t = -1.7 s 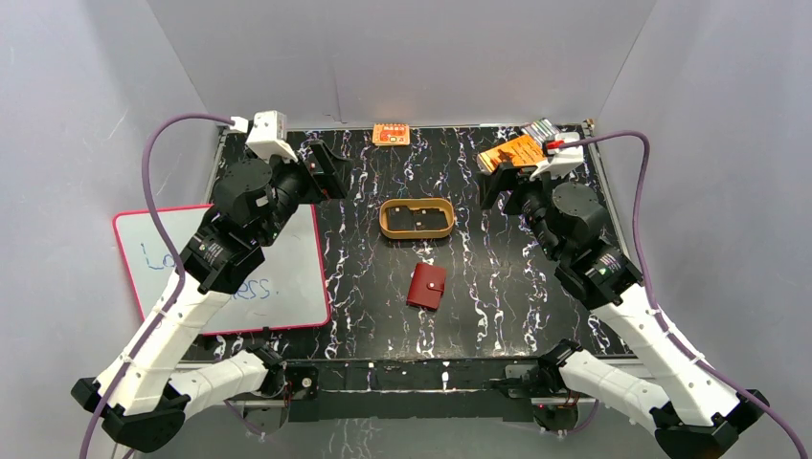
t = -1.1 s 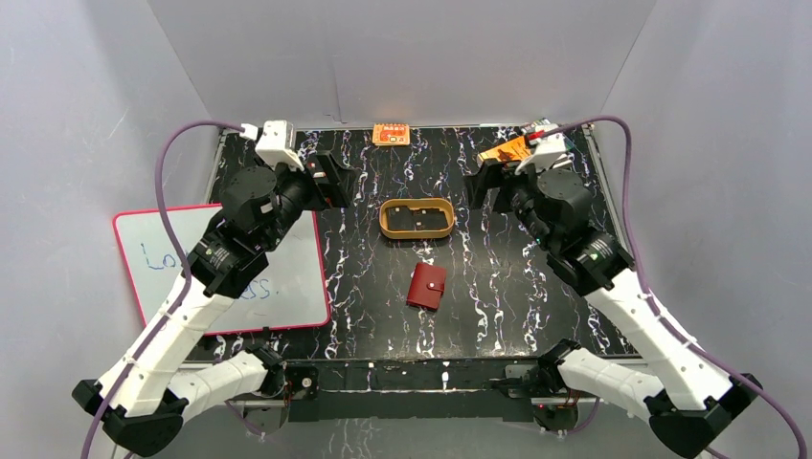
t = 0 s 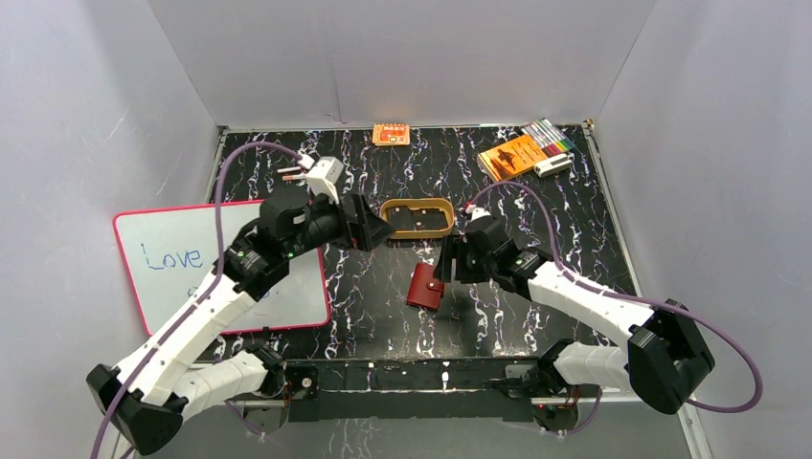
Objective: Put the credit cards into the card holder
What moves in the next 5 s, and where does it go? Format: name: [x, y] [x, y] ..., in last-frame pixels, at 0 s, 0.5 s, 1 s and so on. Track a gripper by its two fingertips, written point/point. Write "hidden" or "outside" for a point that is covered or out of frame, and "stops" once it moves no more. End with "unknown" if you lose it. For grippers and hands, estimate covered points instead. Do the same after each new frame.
robot's left gripper: [365, 223]/[395, 228] [410, 276]/[432, 279] [406, 287]/[417, 287] [404, 300]/[416, 300] [414, 306]/[422, 306] [393, 291]/[411, 291] [385, 278]/[416, 273] [400, 277]/[408, 275] [403, 274]/[406, 273] stops
robot's right gripper: [435, 274]/[458, 274] [441, 295]/[459, 298] [439, 294]/[456, 296] [431, 286]/[446, 287] [425, 281]/[436, 279] [426, 265]/[443, 260] [423, 274]/[442, 268] [416, 282]/[429, 277] [422, 278]/[433, 275] stops

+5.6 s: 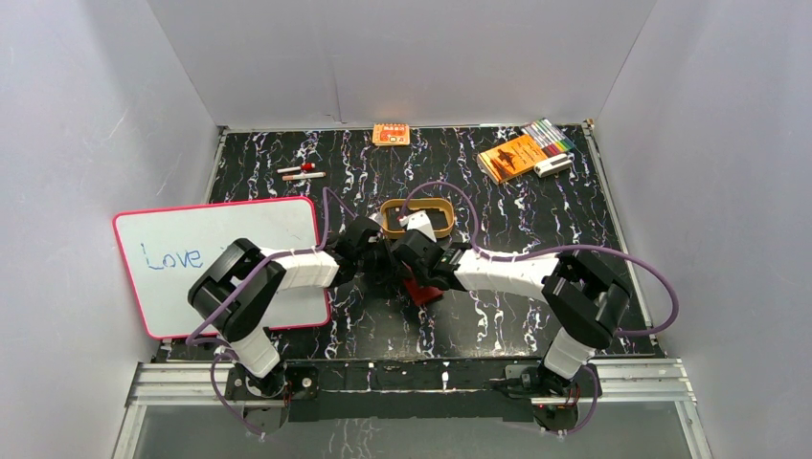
red card holder: [421, 282] [423, 282] [422, 284] [420, 285] [417, 287] [423, 292] [428, 292] [440, 298] stops
robot's left gripper: [410, 275]/[412, 274] [411, 275]/[413, 274] [407, 274]/[424, 266] [406, 285]/[431, 279] [402, 281]/[429, 275] [403, 277]/[416, 274] [394, 286]/[406, 283] [395, 285]/[415, 281] [409, 281]/[431, 278] [425, 292]/[443, 291] [427, 291]/[441, 290]
robot's right gripper: [426, 272]/[426, 272] [439, 273]/[439, 273] [445, 276]/[445, 276] [435, 276]/[435, 276] [429, 273]/[429, 273] [431, 270]/[431, 270] [450, 282]/[450, 282] [484, 300]/[484, 300] [486, 306]/[486, 306] [484, 305]/[486, 305] [478, 287]/[493, 290]

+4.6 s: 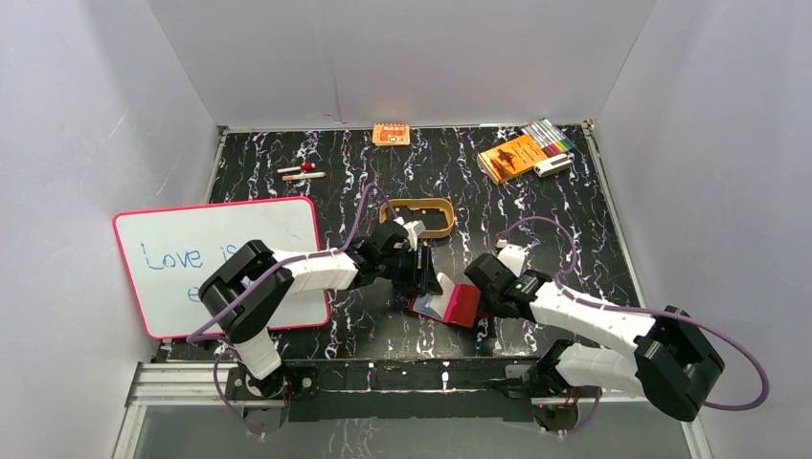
red card holder: [445, 301] [446, 301] [444, 303] [432, 291] [430, 286] [429, 284] [430, 285] [432, 286] [446, 290] stops
robot's left gripper: [426, 292]/[442, 291] [427, 291]/[441, 290] [422, 289]/[440, 288] [411, 284]/[434, 283] [395, 285]/[420, 284] [396, 277]/[422, 275] [404, 279]/[429, 278] [425, 283]/[444, 283] [431, 286]/[449, 286] [439, 287]/[455, 286] [449, 287]/[465, 286]
robot's right gripper: [483, 306]/[490, 307] [470, 277]/[483, 280] [463, 308]/[469, 309] [455, 296]/[458, 297] [448, 288]/[450, 289] [448, 288]/[450, 289] [448, 288]/[450, 289] [447, 287]/[450, 288] [460, 292]/[473, 295] [472, 299]/[487, 303] [476, 287]/[493, 293]

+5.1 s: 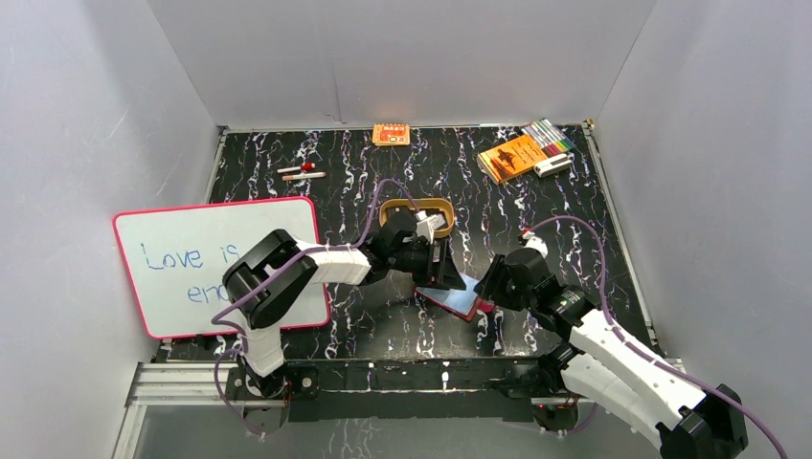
red card holder: [452, 293] [449, 292] [445, 287] [430, 276] [427, 275] [427, 274] [427, 273] [429, 272] [430, 271] [430, 271] [426, 278]
robot's left gripper: [451, 288]/[466, 287] [428, 264]/[449, 264] [400, 279]/[424, 278] [391, 274]/[415, 272] [389, 269]/[412, 264] [396, 271]/[419, 267] [406, 273]/[423, 270] [420, 268]/[428, 267] [429, 272]/[431, 271] [410, 281]/[412, 280] [389, 288]/[398, 286]
robot's right gripper: [476, 288]/[493, 294] [469, 297]/[486, 303] [468, 302]/[478, 305] [461, 290]/[461, 290] [459, 285]/[459, 285] stops

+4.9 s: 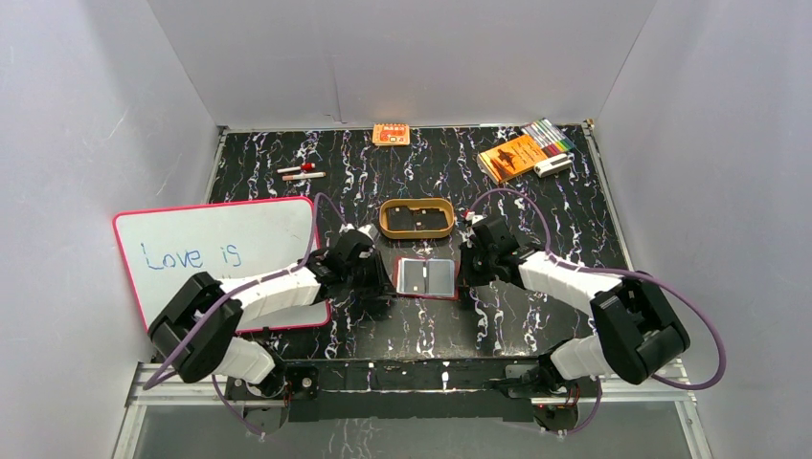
robot's left gripper: [392, 291]/[396, 290] [399, 268]/[413, 265] [393, 281]/[402, 279] [395, 281]/[401, 279] [396, 280]/[401, 279] [391, 278]/[410, 274] [412, 269]/[434, 265] [424, 269]/[448, 267] [419, 272]/[442, 272] [419, 267]/[436, 268] [406, 259]/[420, 259]

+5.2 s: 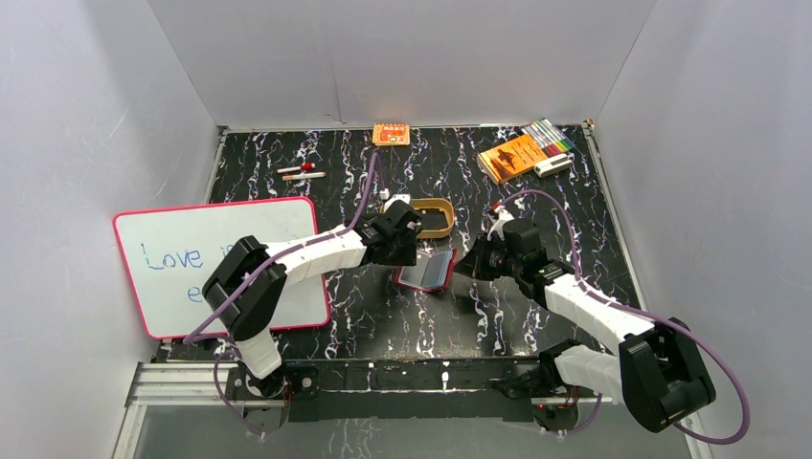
robot's left gripper: [397, 259]/[412, 259] [413, 247]/[439, 251] [422, 262]/[447, 268] [424, 262]/[450, 268] [427, 265]/[445, 269] [431, 265]/[437, 266] [430, 264]/[433, 264] [418, 269]/[421, 269] [423, 269]/[426, 269] [423, 270]/[426, 270] [420, 265]/[423, 264]
robot's right gripper: [455, 267]/[455, 267] [458, 269]/[458, 269] [458, 264]/[458, 264] [458, 263]/[458, 263] [460, 263]/[460, 263] [462, 262]/[462, 262] [465, 266]/[465, 266] [462, 272]/[475, 274] [440, 274]/[452, 273] [425, 281]/[452, 279] [422, 278]/[443, 277]

